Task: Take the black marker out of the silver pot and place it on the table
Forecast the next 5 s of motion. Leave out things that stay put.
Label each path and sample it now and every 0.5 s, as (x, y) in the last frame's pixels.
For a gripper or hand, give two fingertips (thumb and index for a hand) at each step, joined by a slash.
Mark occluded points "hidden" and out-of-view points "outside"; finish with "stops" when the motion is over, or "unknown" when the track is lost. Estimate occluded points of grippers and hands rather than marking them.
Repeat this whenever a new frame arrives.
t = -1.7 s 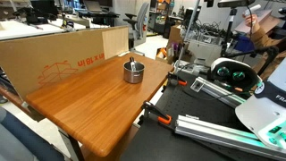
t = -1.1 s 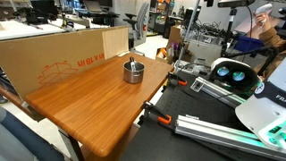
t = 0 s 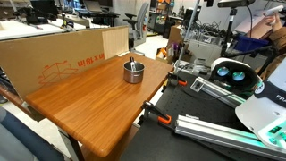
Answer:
white VR controller: (273, 12) (265, 15) (257, 19) (248, 20) (247, 23) (247, 25) (247, 27) (248, 27) stops
human hand: (272, 16)/(265, 17) (264, 17)/(258, 21) (256, 19)/(250, 23) (248, 23)/(242, 25) (247, 25)/(240, 28) (246, 27)/(239, 30) (247, 27)/(240, 31) (247, 27)/(240, 32) stops
gripper: (206, 1)/(209, 6) (202, 8)/(203, 13) (187, 19)/(184, 22) (168, 29)/(162, 31) (152, 37)/(143, 38) (144, 46)/(133, 48) (138, 57)/(126, 59) (135, 56)/(123, 58) (134, 58)/(124, 60) (131, 61)/(127, 61) (131, 60)/(128, 61)

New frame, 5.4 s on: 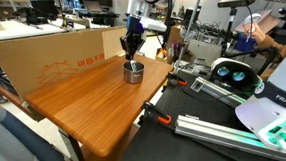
black and white marker: (134, 66) (134, 56) (145, 44) (145, 49) (145, 54) (145, 58) (146, 63) (142, 63) stops
white VR controller: (252, 22) (249, 19) (239, 26) (234, 30) (228, 34) (223, 38) (218, 42) (217, 41) (218, 38) (220, 40) (223, 41)
human hand: (252, 23)/(244, 26) (249, 20)/(242, 25) (239, 27)/(233, 30) (234, 31)/(228, 34) (229, 35)/(224, 38) (224, 39)/(219, 42) (219, 42)/(214, 46) (218, 42)/(214, 45) (219, 39)/(214, 42) (223, 40)/(218, 43) (227, 42)/(221, 45)
gripper: (131, 59)/(128, 59) (131, 47)/(129, 47) (142, 36)/(139, 36) (149, 43)/(147, 43) (150, 51)/(147, 51) (144, 58)/(142, 59) (142, 59)/(138, 59) (142, 58)/(134, 59) (143, 58)/(133, 59) (135, 47)/(125, 47) (132, 36)/(121, 36)

